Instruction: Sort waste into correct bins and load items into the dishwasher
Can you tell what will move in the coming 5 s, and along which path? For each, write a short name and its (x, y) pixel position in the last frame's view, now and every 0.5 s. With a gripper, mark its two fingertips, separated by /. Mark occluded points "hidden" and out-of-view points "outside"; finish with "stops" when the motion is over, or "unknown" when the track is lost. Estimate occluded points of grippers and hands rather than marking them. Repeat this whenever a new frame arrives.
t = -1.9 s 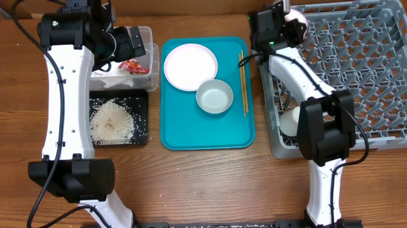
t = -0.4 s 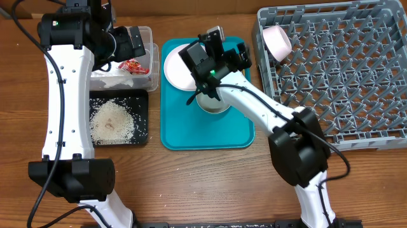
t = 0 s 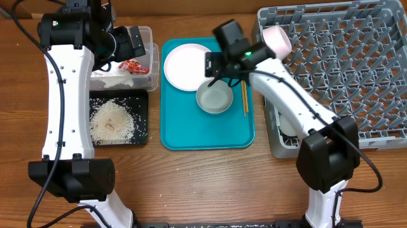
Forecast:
pale grey bowl: (214, 96) (214, 96) (217, 97) (257, 79) (297, 62) (311, 60) (310, 62) (312, 64) (308, 66) (305, 68) (308, 65)
robot's right gripper: (211, 68)/(237, 70) (225, 95)/(237, 99) (234, 102)/(234, 102) (320, 25)/(320, 25) (329, 50)/(330, 50) (320, 64)/(321, 64) (323, 66)/(323, 66) (324, 69)/(324, 69) (324, 71)/(324, 71) (316, 71)/(316, 71) (317, 68)/(317, 68)

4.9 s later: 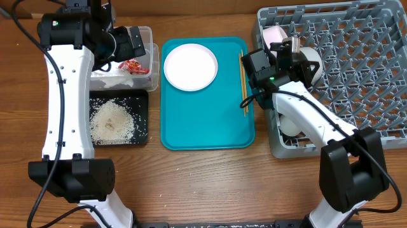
pale grey bowl: (307, 65) (309, 64) (310, 64) (305, 66) (296, 72) (287, 83) (286, 84) stops
pale pink plate: (191, 67) (191, 67) (191, 67) (191, 67) (191, 67) (191, 67) (191, 67) (191, 67) (191, 76) (225, 39) (299, 22)
robot's right gripper: (318, 67)/(318, 67) (321, 68)/(321, 68) (321, 69)/(321, 69) (316, 70)/(317, 70) (297, 73)/(310, 70) (248, 69)/(272, 62) (201, 60)/(223, 61) (209, 77)/(220, 81) (216, 85)/(217, 86) (252, 48)/(252, 48) (355, 17)/(355, 17)

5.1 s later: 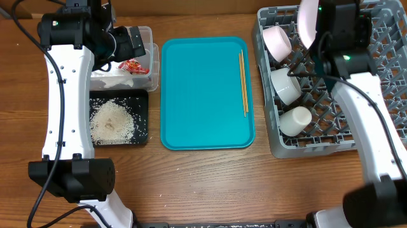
pale pink plate: (315, 20) (321, 38) (316, 42) stops
wooden chopstick: (242, 85) (242, 85) (242, 85) (242, 85) (242, 85) (242, 85) (242, 85) (241, 85) (237, 85) (235, 85) (233, 87)
wooden chopstick: (245, 81) (245, 81) (245, 81) (245, 81) (245, 81) (245, 81) (245, 81) (244, 81) (239, 82) (237, 82) (234, 85)
robot's right gripper: (358, 20)/(358, 20) (344, 32)/(345, 32) (311, 34)/(345, 27) (217, 53)/(249, 47) (218, 87)/(249, 84) (220, 96)/(247, 89) (222, 83)/(244, 76) (229, 88)/(249, 82) (228, 95)/(245, 90) (235, 100)/(240, 99) (238, 98)/(240, 97)

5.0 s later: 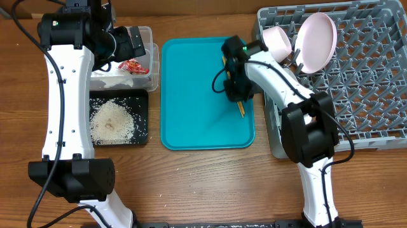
wooden chopstick: (233, 87) (233, 58) (300, 39) (358, 53) (340, 77) (335, 89) (330, 96) stops
wooden chopstick: (234, 85) (235, 54) (301, 36) (357, 51) (339, 72) (335, 75) (334, 79) stops
robot's right gripper: (238, 98)/(240, 97) (239, 73)/(241, 73) (306, 44)/(308, 45) (350, 60)/(351, 61) (328, 84)/(330, 86) (323, 79)/(334, 89) (356, 40)/(378, 60) (378, 54)/outside (376, 46)/outside (325, 85)/(363, 89) (289, 126)/(320, 124)

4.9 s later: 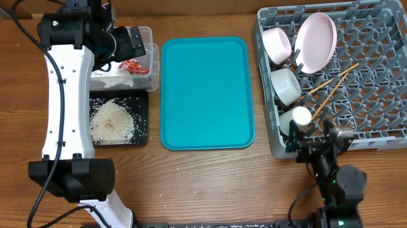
robot's left gripper: (110, 61)/(142, 49) (110, 61)/(142, 49) (110, 61)/(142, 49) (110, 61)/(142, 49) (93, 29)/(131, 21) (95, 89)/(132, 86) (104, 122)/(139, 122) (111, 133)/(144, 132) stops

